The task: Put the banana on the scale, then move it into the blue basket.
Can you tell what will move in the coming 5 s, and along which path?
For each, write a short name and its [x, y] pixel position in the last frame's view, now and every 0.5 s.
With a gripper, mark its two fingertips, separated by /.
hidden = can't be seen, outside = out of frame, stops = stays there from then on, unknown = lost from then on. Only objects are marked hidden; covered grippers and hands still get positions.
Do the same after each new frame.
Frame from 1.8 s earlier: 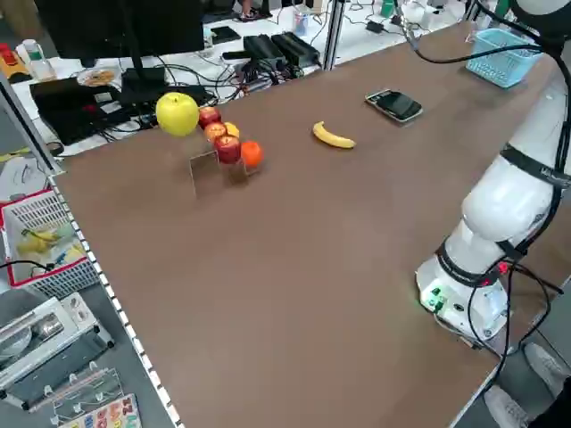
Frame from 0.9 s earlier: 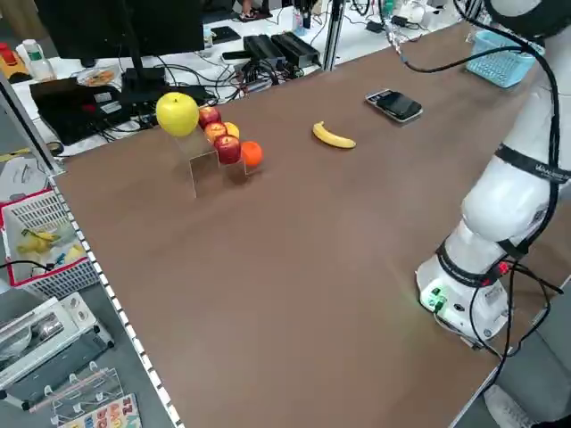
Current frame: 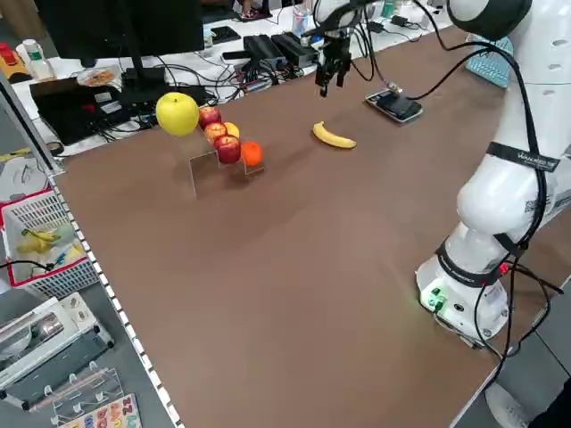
yellow banana: [332, 137] [332, 137] [332, 137] [332, 137] [331, 131] [340, 120] [365, 107] [390, 93] [399, 92] [398, 98] [398, 98]
black two-finger gripper: [323, 96]/[340, 86] [321, 117]/[335, 107] [322, 131]/[335, 121] [324, 143]/[335, 133] [323, 138]/[332, 129] [334, 127]/[340, 119] [361, 114]/[367, 105] [388, 100]/[393, 92] [398, 99]/[403, 91] [392, 102]/[398, 93] [367, 79]/[375, 69]

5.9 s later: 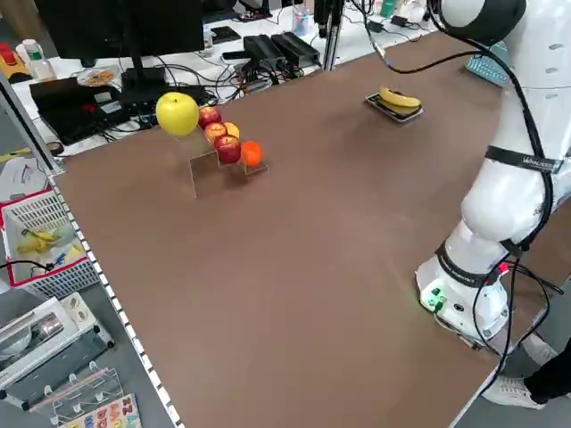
yellow banana: [398, 98] [398, 98] [398, 98] [398, 98] [427, 63] [464, 19] [487, 10] [501, 23] [511, 36] [506, 47] [500, 57]
black two-finger gripper: [322, 37]/[335, 27] [361, 69]/[370, 60] [391, 96]/[398, 88] [389, 104]/[396, 94] outside outside outside outside [504, 37]/[510, 30] outside outside

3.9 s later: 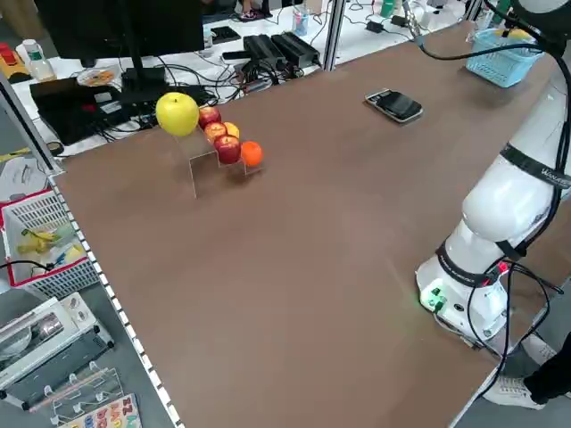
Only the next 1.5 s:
yellow banana: [512, 34] [507, 45] [501, 55] [496, 66]

